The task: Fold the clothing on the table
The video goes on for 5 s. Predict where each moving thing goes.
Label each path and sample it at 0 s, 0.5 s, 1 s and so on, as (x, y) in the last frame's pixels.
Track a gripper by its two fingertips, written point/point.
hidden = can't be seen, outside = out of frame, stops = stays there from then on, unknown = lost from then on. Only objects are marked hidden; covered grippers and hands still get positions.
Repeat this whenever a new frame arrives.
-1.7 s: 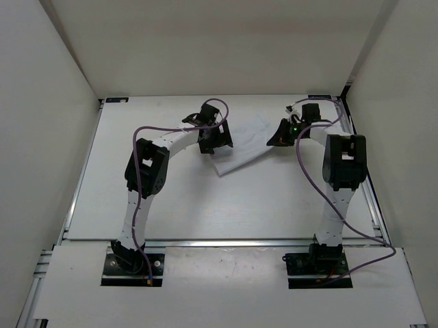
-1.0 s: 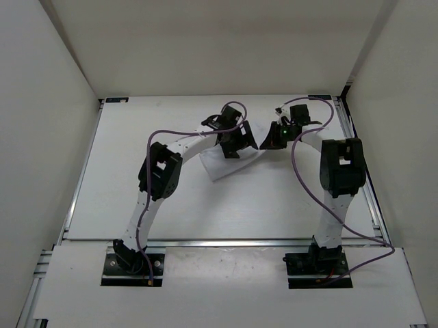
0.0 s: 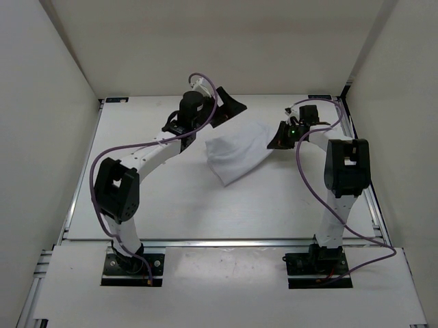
white cloth garment: (238, 152) (239, 152) (242, 154) (245, 155) (246, 157) (247, 157) (243, 159) (244, 158) (245, 156) (242, 155) (239, 155)
robot's left gripper: (232, 115)/(246, 107) (236, 103)/(236, 103) (248, 149)/(248, 149) (255, 152)/(255, 152) (252, 159)/(252, 159) (251, 164)/(251, 164) (249, 165)/(249, 165) (246, 164)/(246, 164) (241, 160)/(241, 160) (251, 153)/(251, 153) (253, 154)/(253, 154)
robot's right gripper: (269, 147)/(269, 147) (269, 145)/(269, 145) (270, 147)/(270, 147) (272, 149)/(272, 149) (274, 150)/(286, 157) (274, 148)/(283, 157) (276, 146)/(277, 147) (279, 141)/(279, 141) (280, 140)/(280, 140) (254, 149)/(254, 149) (245, 158)/(245, 158)

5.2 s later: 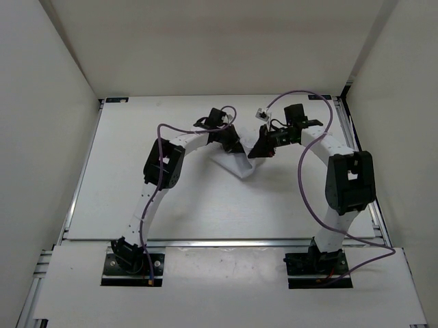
white cloth garment: (238, 154) (233, 152) (234, 153) (234, 155) (236, 163) (236, 172) (235, 176) stops
robot's left gripper: (247, 151)/(247, 151) (235, 129)/(235, 129) (200, 145)/(200, 145) (215, 145)/(215, 145) (219, 149)/(219, 149) (229, 157)/(229, 157) (229, 157)/(229, 157) (211, 152)/(211, 152) (221, 160)/(221, 160) (211, 156)/(211, 156) (216, 168)/(216, 168)
robot's right gripper: (247, 156)/(247, 156) (249, 151)/(249, 151) (251, 147)/(251, 147) (248, 149)/(248, 149) (236, 152)/(236, 152) (222, 160)/(222, 160) (216, 168)/(222, 155) (239, 154)/(247, 143) (248, 147)/(252, 142) (246, 158)/(249, 154) (242, 164)/(246, 160)

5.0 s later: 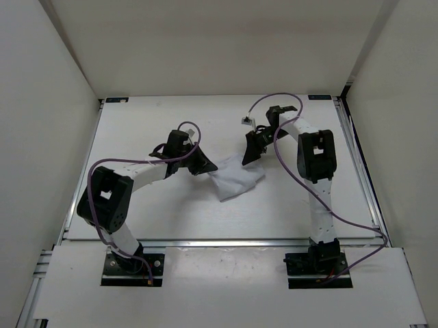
white cloth garment: (235, 176) (235, 176) (235, 176) (235, 176) (243, 176) (245, 172) (246, 167) (246, 168) (248, 167) stops
robot's left gripper: (216, 168)/(216, 168) (218, 173)/(218, 173) (219, 173)/(219, 173) (219, 171)/(219, 171) (219, 163)/(219, 163) (229, 153)/(229, 153) (241, 161)/(241, 161) (238, 175)/(238, 175) (236, 173)/(236, 173) (238, 170)/(238, 170) (237, 156)/(237, 156)
robot's right gripper: (242, 164)/(246, 160) (242, 164)/(244, 161) (242, 165)/(243, 162) (243, 163)/(243, 163) (259, 162)/(259, 162) (257, 152)/(257, 152) (262, 141)/(262, 141) (243, 150)/(243, 150) (239, 163)/(239, 163) (251, 150)/(251, 150) (252, 174)/(252, 174)

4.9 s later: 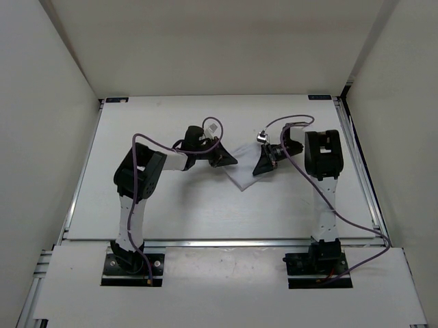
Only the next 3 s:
robot's left gripper: (237, 161)/(237, 161) (235, 155)/(235, 155) (230, 159)/(230, 159) (228, 157)/(228, 157) (215, 132)/(215, 132) (156, 162)/(176, 157) (138, 184)/(160, 178)
robot's right gripper: (253, 174)/(253, 174) (251, 170)/(251, 170) (239, 138)/(239, 138) (237, 150)/(237, 150) (258, 117)/(261, 118) (274, 170)/(290, 168) (285, 189)/(303, 190)

